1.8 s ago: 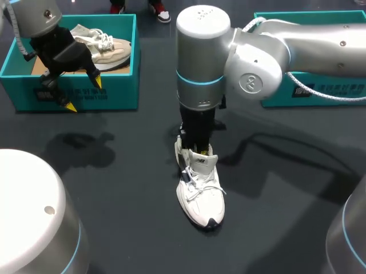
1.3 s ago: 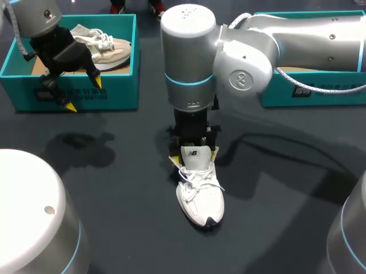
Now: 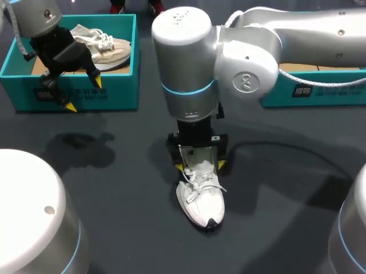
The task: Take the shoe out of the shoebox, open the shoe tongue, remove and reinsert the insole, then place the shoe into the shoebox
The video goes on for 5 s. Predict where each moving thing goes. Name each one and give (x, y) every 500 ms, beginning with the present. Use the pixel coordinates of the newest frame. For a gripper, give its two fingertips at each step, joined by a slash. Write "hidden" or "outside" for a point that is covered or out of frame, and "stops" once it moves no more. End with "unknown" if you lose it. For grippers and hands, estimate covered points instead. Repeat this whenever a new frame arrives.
robot's right gripper: (183, 170)/(216, 167) (185, 175)/(219, 172) (193, 179)/(209, 178) (189, 166)/(201, 164) (196, 155)/(206, 154) (195, 160)/(204, 159) (190, 163)/(199, 161) (194, 146)/(206, 138) (197, 146)/(210, 122) (205, 138)/(203, 112) (192, 130)/(189, 105)

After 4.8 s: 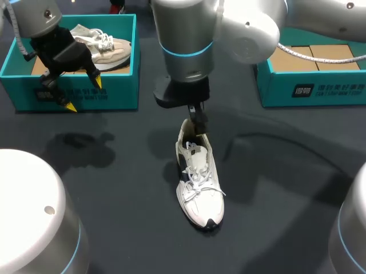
white sneaker with black toe tip: (200, 178) (200, 178) (200, 178) (200, 178) (200, 178) (199, 175) (213, 157) (236, 134) (250, 118) (273, 90) (305, 64)
robot's right gripper: (200, 136)/(194, 110) (194, 128)/(192, 104) (193, 133)/(191, 110) (192, 138)/(191, 116) (191, 141)/(191, 125) (191, 137)/(191, 133) (203, 118)/(203, 114) (219, 98)/(218, 94) (234, 73)/(233, 69) (245, 56)/(244, 52) (272, 30)/(271, 26)

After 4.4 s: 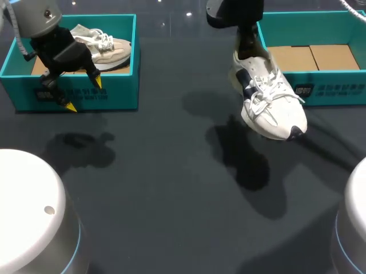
white sneaker with black toe tip: (267, 95) (299, 69) (330, 43) (339, 30) (345, 15) (344, 14) (340, 24) (331, 28) (325, 24) (323, 28) (326, 43)
robot's right gripper: (245, 56)/(244, 51) (262, 40)/(261, 36) (308, 5)/(306, 1) outside outside outside outside outside outside outside outside

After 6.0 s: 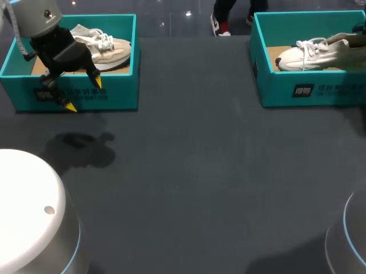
white sneaker with black toe tip: (327, 55) (322, 61) (320, 66) (320, 69) stops
robot's right gripper: outside (365, 59)/outside (360, 66)/(365, 65) (358, 76)/(363, 75) (356, 80)/(361, 80) (357, 80)/(363, 80) (354, 79)/(363, 78) (346, 72)/outside (348, 57)/outside (359, 45)/outside (363, 42)/outside

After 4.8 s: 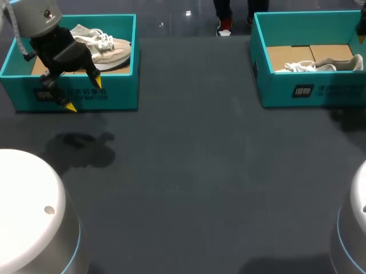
robot's left gripper: (97, 89)/(75, 110) (95, 82)/(73, 103) (77, 60)/(48, 73) (70, 56)/(41, 64) (65, 37)/(36, 40) (57, 29)/(30, 28) (59, 29)/(32, 28) (59, 36)/(33, 35) (62, 43)/(37, 43) (59, 48)/(41, 47) (59, 51)/(42, 51)

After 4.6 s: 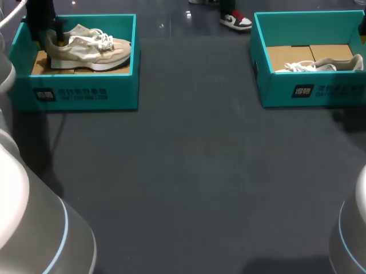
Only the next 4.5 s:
beige and white sneaker: (87, 50) (87, 50) (86, 43) (77, 27) (69, 12) (60, 5) (66, 17) (82, 42) (99, 67) (128, 104)
robot's left gripper: (59, 48)/(42, 48) (58, 52)/(43, 51) (50, 48)/(44, 48) (39, 33)/(34, 33) (27, 15)/(21, 15) outside outside (20, 33)/(13, 32) (37, 65)/(30, 64) (65, 101)/(58, 100)

